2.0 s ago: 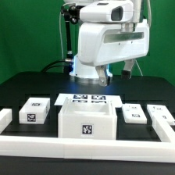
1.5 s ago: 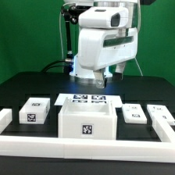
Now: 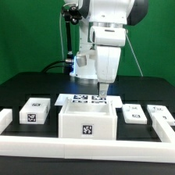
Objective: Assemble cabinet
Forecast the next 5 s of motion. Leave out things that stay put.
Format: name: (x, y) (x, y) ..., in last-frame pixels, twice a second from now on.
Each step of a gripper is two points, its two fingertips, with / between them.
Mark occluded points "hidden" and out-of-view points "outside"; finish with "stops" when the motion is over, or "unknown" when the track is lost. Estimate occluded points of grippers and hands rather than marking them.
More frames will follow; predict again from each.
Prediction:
white cabinet body: (87, 120) (88, 120) (88, 119) (88, 119) (93, 121) (107, 124) (121, 125) (131, 126) (137, 127) stops
gripper: (102, 98)/(100, 91) (100, 112)/(100, 103) (100, 111)/(100, 106) (100, 109)/(100, 109) (100, 110)/(100, 109) (116, 115)/(116, 115) (143, 118)/(142, 118) (142, 118)/(142, 118) (144, 122)/(140, 114) (144, 123)/(139, 114) (143, 118)/(138, 109)

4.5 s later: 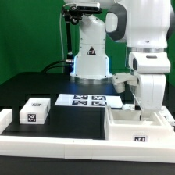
white cabinet door panel: (161, 114) (161, 114) (161, 114) (161, 114) (161, 114) (161, 114) (162, 115) (160, 111) (154, 102) (146, 95) (145, 96)
gripper: (144, 123)/(139, 114) (143, 118)/(138, 109) (150, 94)/(145, 88) (162, 103)/(158, 96) (159, 115)/(156, 106) (161, 114)/(159, 109) (160, 112)/(160, 111) (160, 112)/(160, 111) (151, 94)/(151, 93) (145, 91)/(145, 90) (141, 91)/(141, 90)

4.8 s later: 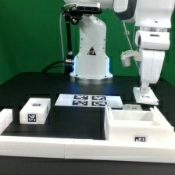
white cabinet door panel: (145, 96) (143, 97) (141, 98) (138, 98) (138, 99) (139, 99) (139, 100) (139, 100) stops
gripper: (144, 91)/(144, 90) (136, 91)/(136, 91) (138, 93)/(138, 92) (137, 93)/(137, 93) (136, 93)/(136, 93) (136, 95)/(136, 94) (137, 95)/(137, 94) (137, 97)/(137, 96) (138, 98)/(138, 97) (139, 95)/(139, 94) (138, 96)/(138, 95)

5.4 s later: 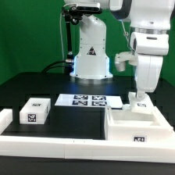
white cabinet door panel: (141, 103) (142, 106) (144, 111) (147, 117) stops
gripper: (140, 98)/(140, 97) (140, 100)/(139, 99) (143, 107)/(142, 106) (145, 113)/(145, 112) (145, 114)/(144, 111) (146, 119)/(143, 108) (146, 116)/(143, 105) (138, 89)/(136, 82) (134, 93)/(132, 86) (137, 101)/(135, 92) (138, 106)/(136, 97)

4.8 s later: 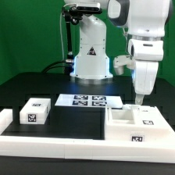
white cabinet door panel: (134, 114) (134, 114) (134, 114) (134, 114) (134, 114) (134, 113) (128, 105) (121, 99) (118, 97) (118, 97) (118, 99)
gripper: (139, 102)/(136, 93) (140, 108)/(138, 100) (138, 114)/(136, 105) (138, 114)/(136, 106) (137, 110)/(137, 110) (137, 110)/(137, 110) (132, 102)/(132, 101) (121, 94)/(121, 93) (122, 92)/(122, 92) (121, 94)/(121, 93) (121, 94)/(121, 94)

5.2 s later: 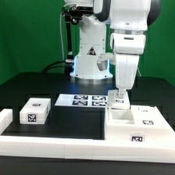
white cabinet door panel: (118, 100) (118, 100) (119, 102) (119, 103) (119, 106) (120, 111) (123, 114) (125, 116) stops
gripper: (121, 96)/(121, 95) (121, 96)/(121, 95) (122, 98)/(121, 97) (121, 99)/(120, 99) (121, 102)/(121, 101) (122, 109)/(122, 108) (122, 109)/(122, 109) (127, 114)/(126, 113) (127, 116)/(125, 111) (126, 104)/(123, 95) (126, 104)/(122, 95)

